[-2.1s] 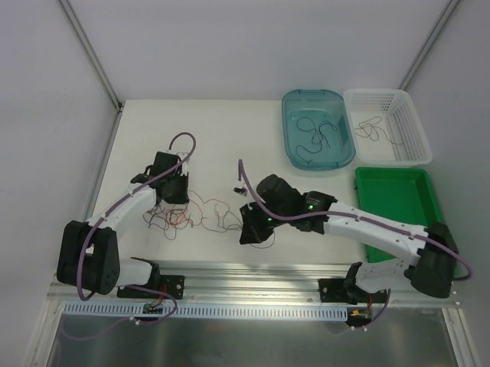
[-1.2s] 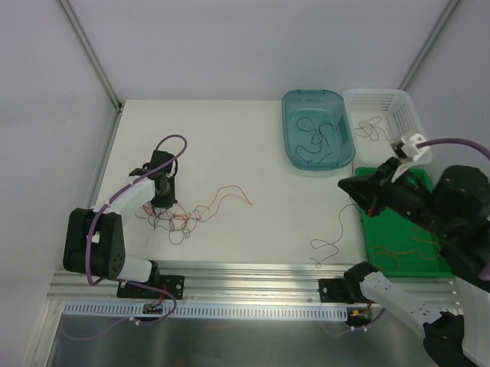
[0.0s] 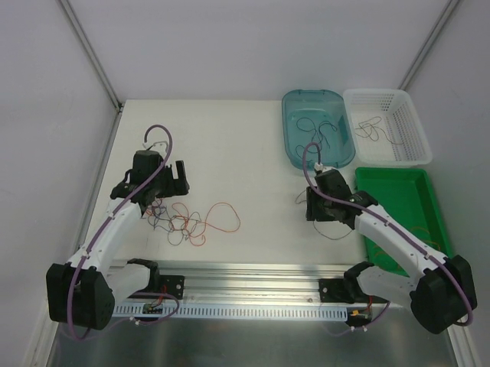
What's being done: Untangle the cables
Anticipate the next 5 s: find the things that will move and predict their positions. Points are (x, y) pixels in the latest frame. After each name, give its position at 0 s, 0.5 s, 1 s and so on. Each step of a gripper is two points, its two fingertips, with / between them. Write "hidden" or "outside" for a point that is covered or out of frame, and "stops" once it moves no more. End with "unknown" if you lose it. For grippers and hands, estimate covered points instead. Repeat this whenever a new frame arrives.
thin dark brown cable: (323, 215) (329, 217) (332, 220) (330, 210) (343, 158) (373, 136) stops
thin orange cable: (204, 222) (204, 222) (204, 222) (204, 222) (204, 222) (204, 222) (204, 222) (204, 222) (204, 222) (205, 223) (230, 218)
robot's left gripper: (164, 188)/(187, 186) (168, 188)/(191, 186) (169, 188)/(191, 186) (169, 188)/(192, 186) (171, 188)/(193, 186) (169, 188)/(193, 186) (166, 189)/(191, 187) (160, 191)/(186, 187) (156, 199)/(182, 193) (159, 205)/(183, 200) (171, 207)/(172, 206)
robot's right gripper: (307, 215)/(320, 215) (306, 214)/(331, 215) (308, 216)/(326, 217) (314, 214)/(314, 214) (333, 149)/(333, 149) (382, 111)/(382, 111) (370, 112)/(390, 120) (290, 131)/(314, 130) (234, 222)/(254, 215) (232, 224)/(243, 222) (274, 211)/(274, 211)

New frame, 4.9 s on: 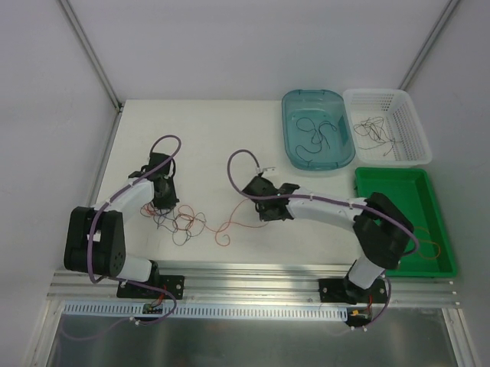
thin orange cable: (222, 222) (285, 192) (347, 163) (336, 178) (303, 211) (310, 219) (311, 219) (313, 219) (311, 218) (305, 216) (309, 199)
thin dark brown cable: (180, 226) (184, 224) (188, 223) stops
robot's left gripper: (171, 207)/(173, 206) (171, 207)/(172, 207) (170, 208)/(171, 208) (170, 207)/(171, 207) (172, 205)/(173, 205) (175, 197)/(178, 197) stops
robot's right gripper: (269, 214)/(269, 214) (342, 161)/(342, 161) (436, 130)/(436, 130) (348, 165)/(348, 165) (321, 213)/(338, 212) (289, 216)/(315, 211) (288, 216)/(314, 214) (302, 209)/(327, 212) (304, 210)/(315, 212) (301, 212)/(301, 212) (310, 176)/(310, 176)

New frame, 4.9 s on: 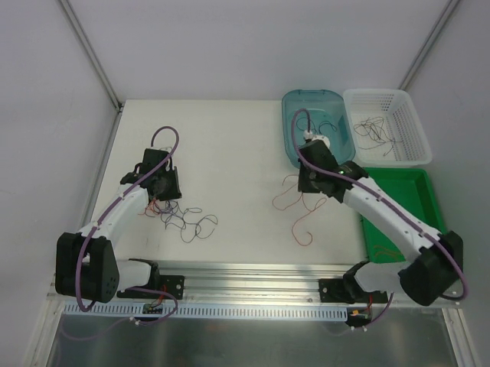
thin orange cable: (299, 206) (378, 143) (384, 186) (389, 214) (393, 210) stops
thin dark brown cable: (191, 223) (191, 223) (191, 223) (191, 223) (190, 223) (193, 225) (215, 230) (228, 221) (228, 223) (232, 216) (250, 208)
thin dark purple cable: (168, 209) (168, 209) (168, 209) (168, 209) (168, 209) (173, 209) (208, 208) (219, 200) (219, 202) (209, 199) (198, 198)
thin orange cable: (154, 206) (154, 206) (154, 206) (154, 206) (154, 206) (162, 206) (199, 205) (216, 200) (218, 201) (211, 201) (201, 201)
short dark cable: (163, 208) (163, 208) (163, 208) (163, 208) (163, 208) (168, 209) (205, 208) (217, 201) (217, 202) (209, 199) (198, 199)
robot's left gripper: (176, 196)/(180, 195) (176, 196)/(180, 195) (176, 196)/(180, 195) (177, 195)/(181, 195) (163, 203)/(177, 199) (166, 213)/(173, 211) (214, 207)/(215, 207) (222, 198)/(222, 198) (220, 199)/(221, 199) (203, 195)/(204, 195) (195, 197)/(196, 197)
robot's right gripper: (303, 185)/(303, 185) (400, 145)/(400, 145) (415, 196)/(415, 196) (391, 189)/(412, 211) (328, 189)/(353, 198) (287, 217)/(313, 214) (272, 217)/(296, 212) (237, 228)/(256, 220) (226, 219)/(240, 213) (247, 215)/(247, 215) (294, 199)/(294, 199)

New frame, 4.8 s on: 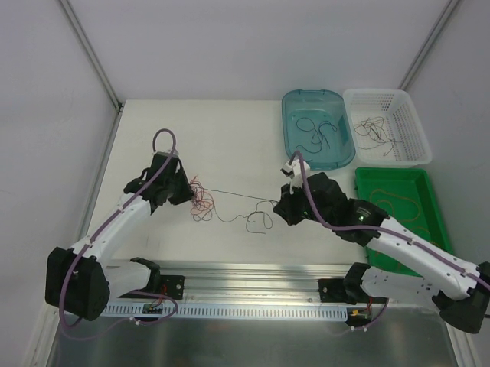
thin dark brown cable: (246, 212) (256, 203) (269, 182) (265, 190) (277, 186) (299, 195) (317, 181) (310, 197) (308, 217) (315, 222) (313, 218)
thin dark purple cable: (198, 197) (198, 200) (171, 196) (170, 202) stops
thin orange cable: (201, 201) (201, 200) (184, 199) (172, 200) hidden hidden (167, 201) stops
short dark cable: (198, 198) (198, 201) (171, 197) hidden hidden hidden (169, 203) stops
robot's left gripper: (193, 195)/(193, 195) (195, 201)/(196, 201) (165, 186)/(165, 186) (167, 194)/(182, 194) (175, 200)/(200, 201) (202, 195)/(218, 206) (175, 188)/(200, 187) (167, 191)/(194, 190) stops
robot's right gripper: (275, 208)/(275, 208) (313, 198)/(313, 198) (345, 177)/(345, 177) (332, 179)/(332, 179) (356, 154)/(356, 154) (340, 160)/(340, 160) (364, 137)/(364, 137) (318, 190)/(318, 190) (297, 214)/(315, 211) (290, 209)/(309, 206) (299, 210)/(299, 210)

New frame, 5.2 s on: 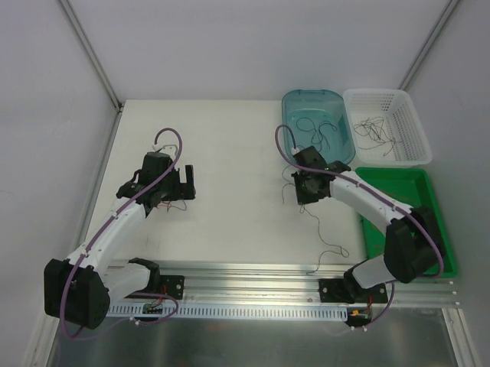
thin dark brown cable: (312, 217) (344, 110) (399, 92) (397, 104) (378, 128) stops
thin dark purple cable: (173, 203) (173, 203) (173, 203) (173, 203) (173, 203) (173, 203) (177, 204) (222, 216) (242, 222) (237, 220) (236, 219)
thin orange cable: (167, 201) (167, 201) (167, 201) (167, 201) (167, 201) (167, 201) (171, 202) (211, 216) (233, 222) stops
short dark cable: (169, 203) (169, 203) (169, 203) (169, 203) (169, 203) (169, 203) (172, 204) (207, 215) (229, 219) (225, 218) (224, 218)
robot's left gripper: (167, 191)/(194, 191) (167, 192)/(194, 191) (168, 192)/(194, 192) (168, 194)/(195, 194) (169, 196)/(195, 195) (163, 198)/(190, 195) (168, 208)/(187, 199) (235, 217)/(237, 217) (233, 209)/(255, 209) (219, 210)/(236, 209) (223, 214)/(232, 214)
robot's right gripper: (301, 202)/(301, 202) (355, 117)/(355, 117) (411, 73)/(411, 73) (418, 74)/(419, 75) (378, 102)/(403, 112) (322, 154)/(347, 161) (298, 209)/(322, 209) (300, 214)/(324, 213) (281, 231)/(303, 225) (251, 226)/(270, 223) (245, 228)/(259, 229)

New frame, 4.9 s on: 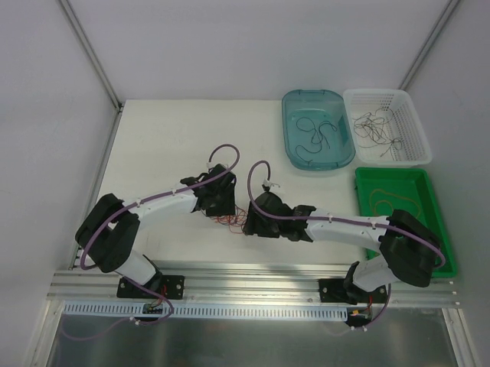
thin dark purple cable: (236, 219) (236, 218) (235, 216) (246, 198) (235, 204) (224, 209) (220, 211) (231, 201) (272, 188) (330, 194) (328, 200)
thin orange cable: (231, 220) (234, 219) (236, 218) (240, 203) (230, 209) (220, 215) (217, 216) (217, 215) (220, 219) stops
short dark cable: (224, 218) (221, 217) (218, 217) (225, 202) (217, 206) (209, 210) (207, 212) (205, 211) (203, 212) (206, 208) (207, 207)
robot's left gripper: (222, 214)/(234, 213) (228, 214)/(229, 214) (225, 213)/(226, 213) (220, 200)/(220, 200) (212, 208)/(213, 208) (211, 212)/(211, 212) (210, 214)/(211, 214) (204, 213)/(205, 213) (197, 212)/(197, 212) (192, 208)/(199, 207) (185, 209)/(209, 205)
robot's right gripper: (244, 229)/(259, 231) (250, 225)/(260, 227) (259, 222)/(259, 223) (276, 201)/(276, 201) (265, 217)/(277, 214) (235, 218)/(245, 217) (225, 219)/(234, 218) (251, 209)/(251, 209) (324, 178)/(324, 178) (364, 178)/(364, 178) (355, 180)/(355, 180)

